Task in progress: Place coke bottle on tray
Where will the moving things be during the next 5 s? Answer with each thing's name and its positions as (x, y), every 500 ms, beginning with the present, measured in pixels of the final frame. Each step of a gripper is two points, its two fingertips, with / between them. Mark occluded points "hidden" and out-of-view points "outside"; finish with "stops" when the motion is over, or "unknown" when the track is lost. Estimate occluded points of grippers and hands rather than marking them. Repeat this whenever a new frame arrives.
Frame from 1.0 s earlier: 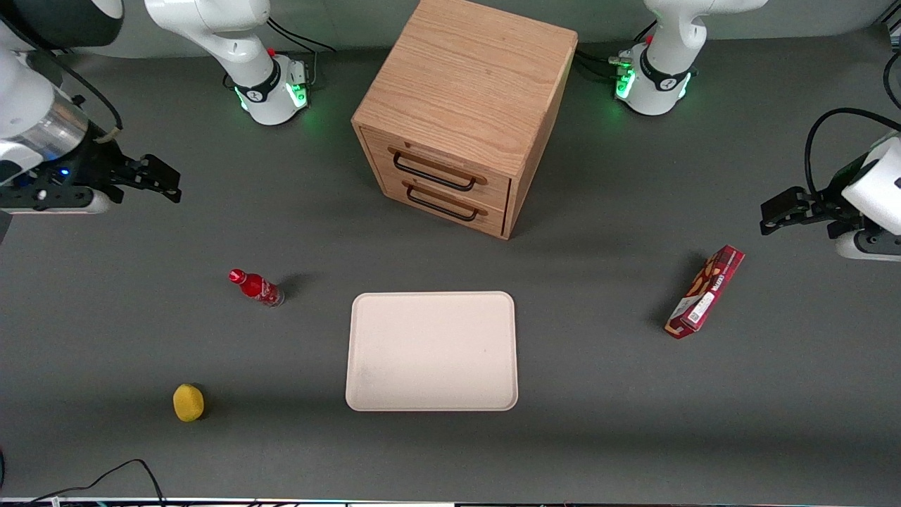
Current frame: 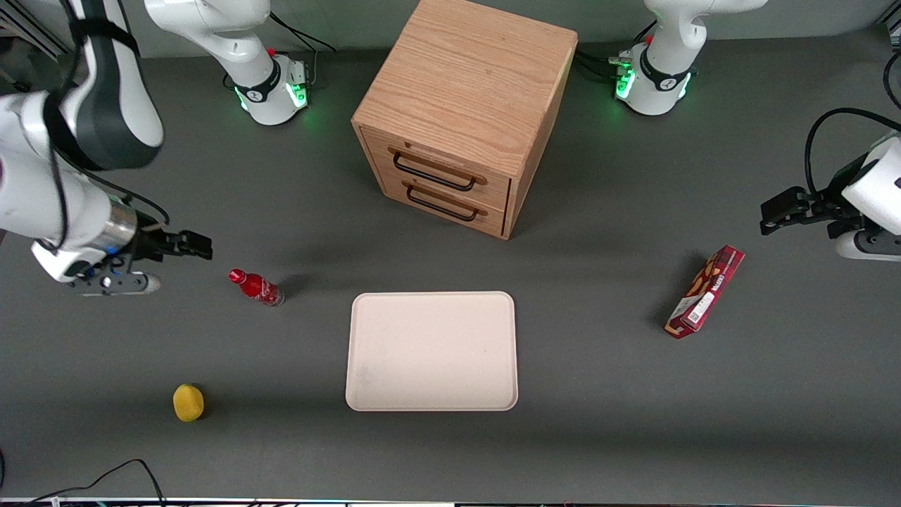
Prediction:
red coke bottle: (259, 289) (259, 289) (259, 289) (250, 277) (213, 232) (179, 216) (227, 264) (344, 342) (360, 371) stops
gripper: (164, 256)/(209, 255) (207, 282)/(248, 279) (222, 281)/(258, 278) (233, 279)/(246, 278) (195, 233)/(210, 232) (123, 187)/(142, 186) (194, 261)/(211, 262) (323, 333)/(339, 336) (337, 361)/(352, 363) (342, 367)/(359, 369) (300, 343)/(345, 351)

